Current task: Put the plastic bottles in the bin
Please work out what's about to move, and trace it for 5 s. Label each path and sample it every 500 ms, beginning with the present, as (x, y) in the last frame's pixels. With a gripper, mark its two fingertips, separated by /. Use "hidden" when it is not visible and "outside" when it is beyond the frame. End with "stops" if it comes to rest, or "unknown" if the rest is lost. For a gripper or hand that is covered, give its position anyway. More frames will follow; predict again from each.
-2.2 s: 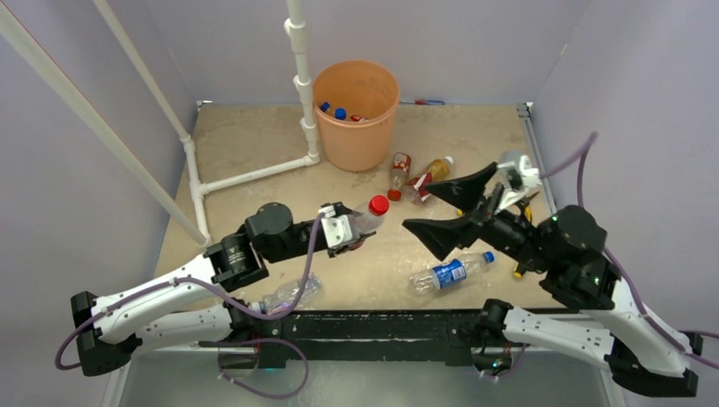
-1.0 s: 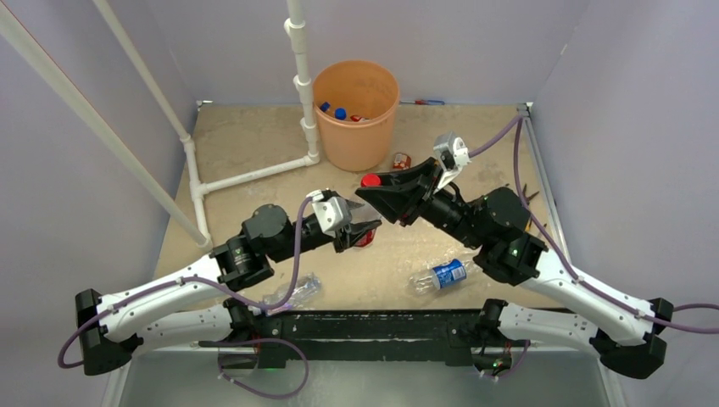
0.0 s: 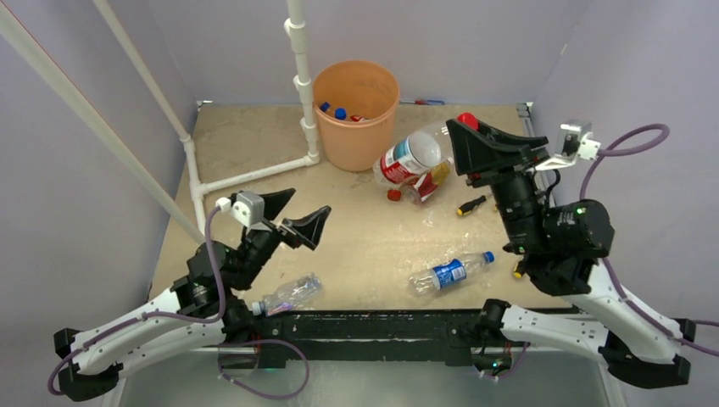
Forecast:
clear water bottle with red cap and red-white label: (418, 153) (374, 112) (377, 87) (377, 67) (372, 82) (370, 99) (369, 109) (365, 117) stops
robot's left gripper: (296, 188)/(329, 206) (299, 209)/(331, 213) (280, 216)/(308, 213) (281, 218)/(312, 215) (286, 220)/(319, 217) (289, 221)/(321, 219) (289, 222)/(321, 220) (289, 222)/(321, 220) (291, 224)/(321, 222) (284, 226)/(314, 219) (279, 241)/(311, 229)
robot's right gripper: (448, 117)/(458, 114) (393, 76)/(406, 75) (402, 30)/(415, 30) (382, 32)/(394, 31) (369, 52)/(380, 51) (363, 71)/(373, 69) (352, 75)/(381, 70) (357, 42)/(390, 39) (351, 91)/(375, 87) (414, 73)/(443, 78) (422, 169)/(444, 178)

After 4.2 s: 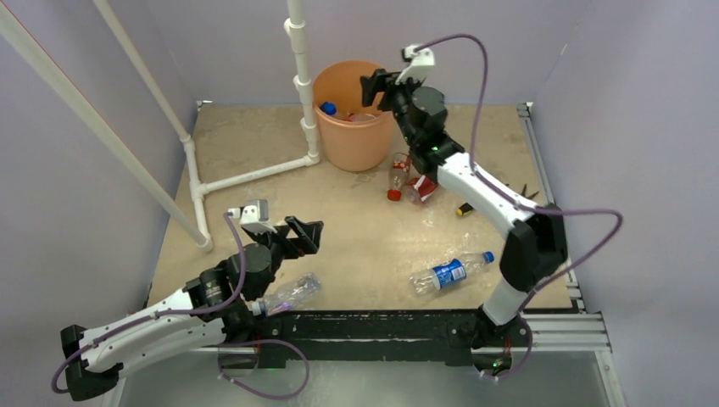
amber tea bottle with white cap: (428, 181) (428, 181) (428, 181) (428, 181) (428, 181) (428, 182) (429, 181) (434, 171) (416, 203) (407, 226) (406, 234)
robot's left gripper: (290, 224)/(321, 222) (283, 231)/(314, 222) (281, 250)/(312, 239) (296, 247)/(326, 238) (298, 247)/(328, 238) (298, 248)/(328, 239) (299, 248)/(329, 240) (303, 244)/(332, 236) (333, 205)/(356, 218) (378, 205)/(395, 235) (399, 212)/(404, 245)
robot's right gripper: (364, 76)/(392, 73) (428, 119)/(452, 126) (421, 194)/(442, 206) (431, 175)/(448, 198) (426, 168)/(442, 191) (423, 169)/(439, 192) (423, 174)/(435, 189) (431, 161)/(447, 165) (409, 223)/(418, 204) (407, 247)/(410, 222) (408, 253)/(408, 227)

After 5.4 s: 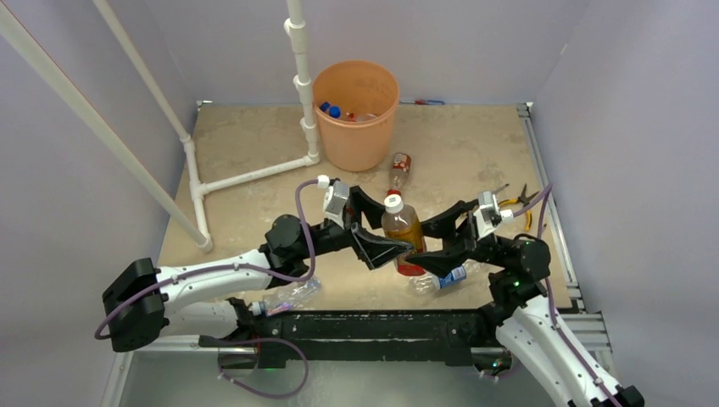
amber tea bottle with white cap: (404, 237) (393, 232) (381, 231) (377, 238) (374, 244) (372, 246) (372, 242) (372, 233) (372, 173) (372, 113) (369, 70)
robot's left gripper: (409, 218)/(413, 245) (408, 218)/(411, 241) (380, 210)/(387, 232) (378, 229)/(386, 251) (378, 230)/(386, 252) (377, 230)/(385, 251) (376, 228)/(385, 249) (365, 216)/(384, 245) (294, 208)/(313, 226) (284, 218)/(306, 228) (281, 219)/(304, 225)
robot's right gripper: (406, 254)/(406, 229) (405, 255)/(406, 221) (416, 231)/(421, 191) (386, 186)/(391, 163) (361, 209)/(365, 192) (362, 214)/(368, 192) (359, 218)/(361, 207) (361, 205)/(365, 196) (382, 122)/(393, 118) (379, 55)/(392, 55) (377, 42)/(389, 42)

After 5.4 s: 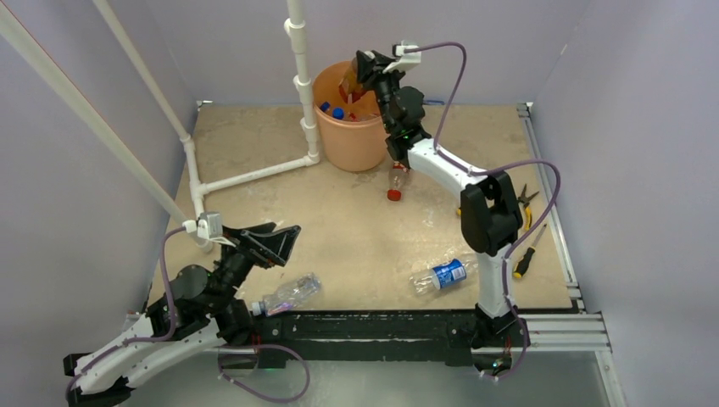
amber tea bottle with white cap: (354, 81) (347, 90) (345, 93) (355, 88) (369, 80) (370, 98) (365, 107) stops
robot's left gripper: (275, 221)/(298, 225) (275, 222)/(298, 226) (280, 222)/(303, 226) (281, 222)/(306, 226) (282, 223)/(305, 226) (283, 225)/(305, 226) (284, 225)/(308, 226) (284, 225)/(308, 227) (295, 227)/(318, 228) (318, 232)/(342, 234) (322, 236)/(344, 237)
robot's right gripper: (359, 51)/(371, 50) (347, 65)/(357, 63) (340, 69)/(350, 66) (345, 64)/(355, 61) (368, 47)/(380, 46) (367, 85)/(378, 83) (364, 85)/(382, 83) (359, 75)/(383, 72) (393, 63)/(421, 66) (435, 158)/(456, 168) (399, 205)/(419, 212)

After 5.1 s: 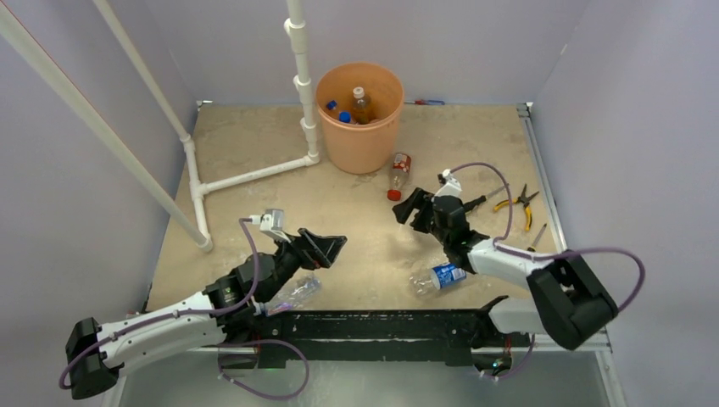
small cola bottle with red cap: (399, 175) (399, 175) (399, 175) (390, 187) (380, 201) (370, 227) (364, 246) (364, 250) (361, 252) (344, 238) (316, 224)
robot's left gripper: (322, 236)/(344, 237) (317, 238)/(339, 237) (315, 239)/(338, 238) (314, 239)/(337, 238) (307, 233)/(332, 232) (313, 207)/(338, 218) (332, 214)/(345, 242) (353, 227)/(355, 260) (370, 239)/(369, 262) (354, 225)/(354, 244) (310, 202)/(310, 216)
robot's right gripper: (394, 207)/(414, 213) (380, 192)/(404, 198) (382, 187)/(401, 193) (385, 189)/(395, 193) (381, 222)/(391, 221) (377, 263)/(378, 252) (381, 276)/(378, 262) (384, 280)/(379, 264) (380, 281)/(375, 265) (382, 282)/(373, 251) (378, 246)/(374, 218)

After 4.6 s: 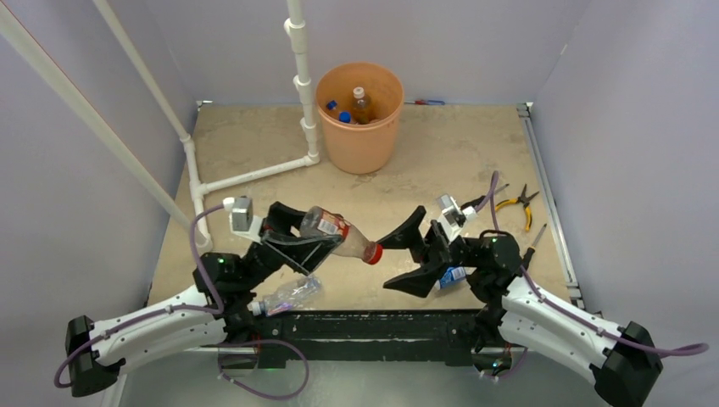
small cola bottle with red cap: (339, 235) (310, 222) (292, 214) (288, 208) (289, 203) (278, 202) (277, 199) (277, 191) (283, 178) (285, 175) (291, 175)
robot's left gripper: (342, 216)/(342, 234) (306, 202)/(306, 216) (285, 195)/(286, 208) (278, 193)/(281, 206) (283, 184)/(287, 195) (262, 183)/(264, 196) (267, 181)/(271, 193) (265, 172)/(268, 185) (271, 159)/(273, 173) (273, 155)/(273, 169) (280, 157)/(279, 171)
robot's right gripper: (384, 281)/(373, 245) (372, 241)/(370, 217) (360, 224)/(358, 200) (362, 222)/(358, 197) (344, 202)/(338, 190) (351, 211)/(340, 190) (362, 212)/(350, 181) (365, 206)/(355, 174) (355, 186)/(347, 157) (349, 188)/(342, 156) (333, 177)/(324, 154)

